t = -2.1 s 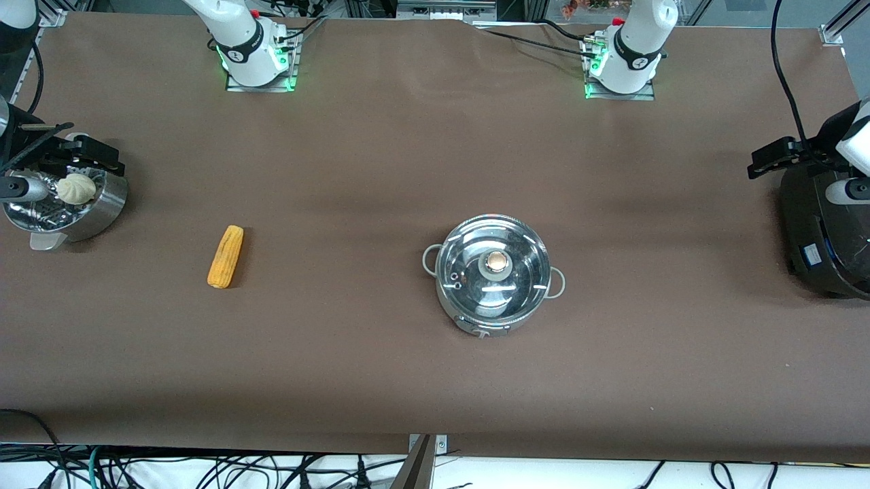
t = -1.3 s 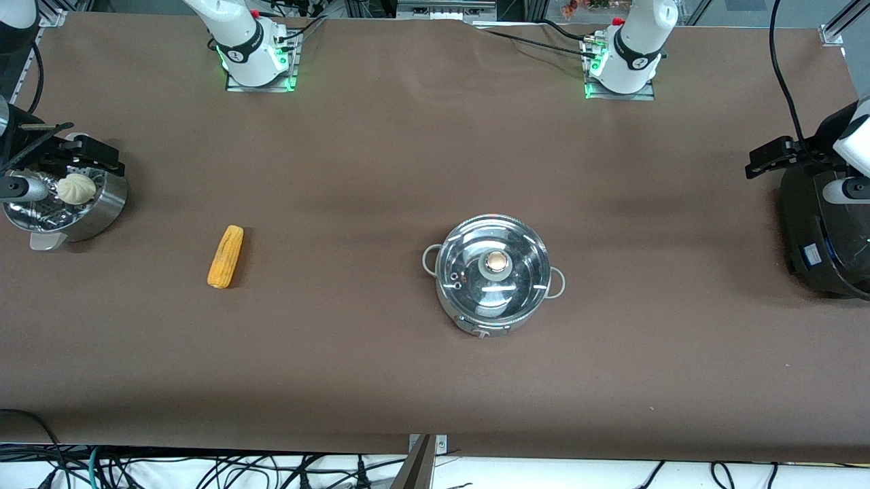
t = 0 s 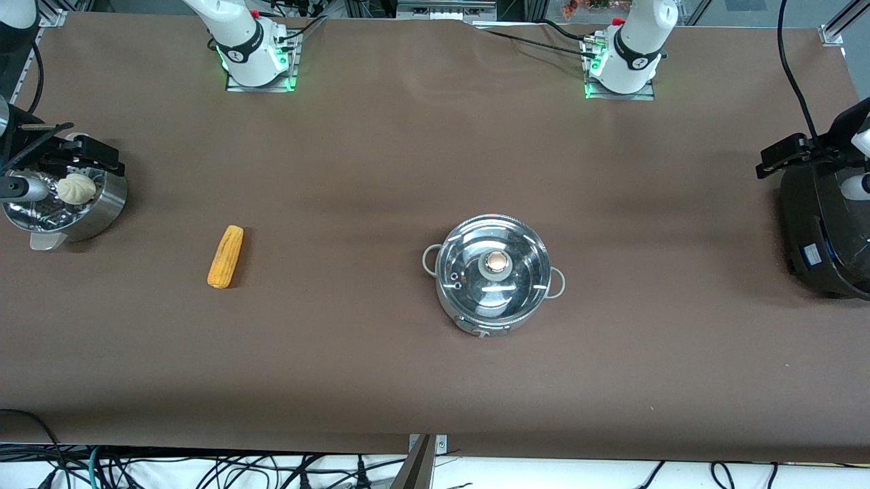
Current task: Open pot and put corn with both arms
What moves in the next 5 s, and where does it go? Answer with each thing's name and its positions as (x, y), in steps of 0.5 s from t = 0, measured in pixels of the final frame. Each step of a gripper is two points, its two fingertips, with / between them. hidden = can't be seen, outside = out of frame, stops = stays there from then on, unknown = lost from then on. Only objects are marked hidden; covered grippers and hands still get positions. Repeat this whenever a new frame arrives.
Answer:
robot's left gripper: (760, 172)/(816, 171) (760, 172)/(816, 171) (760, 172)/(816, 171) (758, 172)/(814, 171) (756, 176)/(812, 175) (733, 178)/(788, 180) (684, 182)/(737, 184) (594, 212)/(642, 210) (515, 217)/(560, 214) (480, 237)/(522, 236) (476, 247)/(518, 250)
robot's right gripper: (67, 173)/(120, 172) (66, 173)/(118, 172) (65, 182)/(118, 181) (93, 215)/(142, 214) (161, 263)/(203, 264) (196, 271)/(233, 273) (194, 262)/(230, 264) (198, 255)/(233, 257) (200, 257)/(234, 259) (211, 259)/(231, 260) (217, 259)/(228, 260)

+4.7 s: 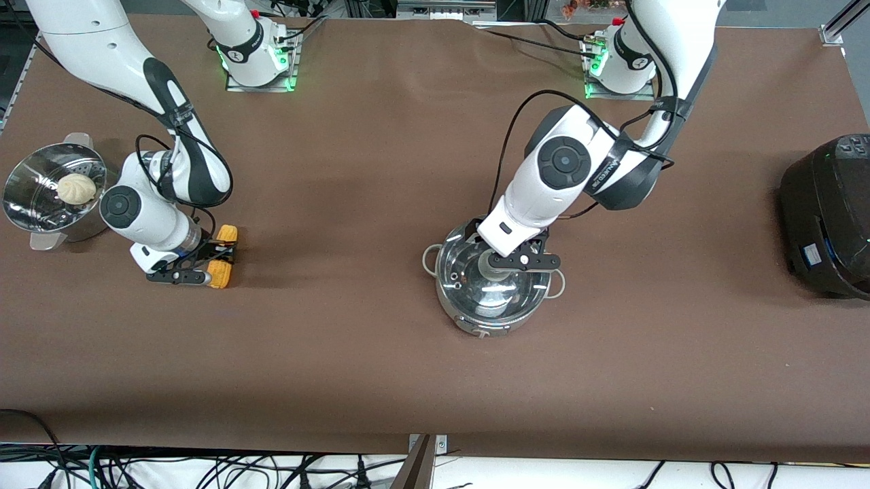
yellow corn cob: (223, 257) (223, 257) (211, 255) (201, 254) (185, 252) (164, 226) (253, 206) (375, 213) (446, 243) (472, 276) (487, 269)
glass pot lid with knob: (495, 266) (495, 266) (495, 266) (494, 267) (496, 268) (548, 263) (618, 270) (661, 279) stops
robot's left gripper: (476, 243)/(518, 244) (475, 250)/(516, 254) (472, 258)/(510, 262) (482, 262)/(504, 265) (484, 259)/(506, 262) (533, 248)/(557, 250) (618, 264)/(639, 268) (663, 270)/(683, 276) (659, 275)/(679, 281) (654, 272)/(684, 281) (665, 262)/(703, 272)
robot's right gripper: (213, 259)/(230, 260) (216, 259)/(228, 260) (204, 258)/(217, 259) (195, 260)/(209, 260) (179, 255)/(193, 255) (156, 231)/(173, 230) (240, 210)/(257, 210) (371, 216)/(385, 217) (450, 246)/(464, 247) (466, 280)/(479, 281) (482, 274)/(494, 275)

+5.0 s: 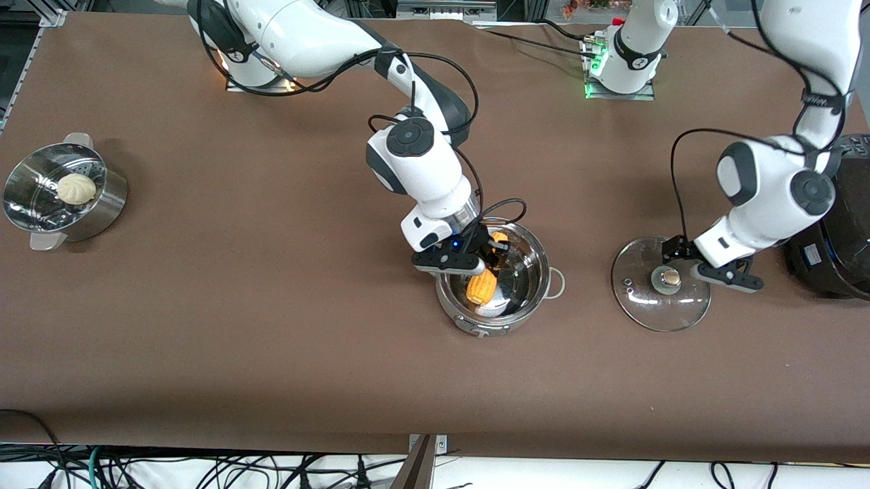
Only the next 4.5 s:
robot's left gripper: (665, 262)/(703, 272) (693, 245)/(736, 256) (727, 205)/(778, 218) (779, 160)/(841, 173) (749, 157)/(810, 160) (752, 175)/(811, 175) stops
robot's right gripper: (482, 274)/(494, 275) (481, 272)/(493, 272) (474, 271)/(487, 270) (463, 269)/(502, 265) (435, 266)/(479, 262) (313, 264)/(363, 264) (166, 260)/(219, 264) (92, 230)/(143, 237) (58, 180)/(107, 189) (73, 153)/(124, 159)

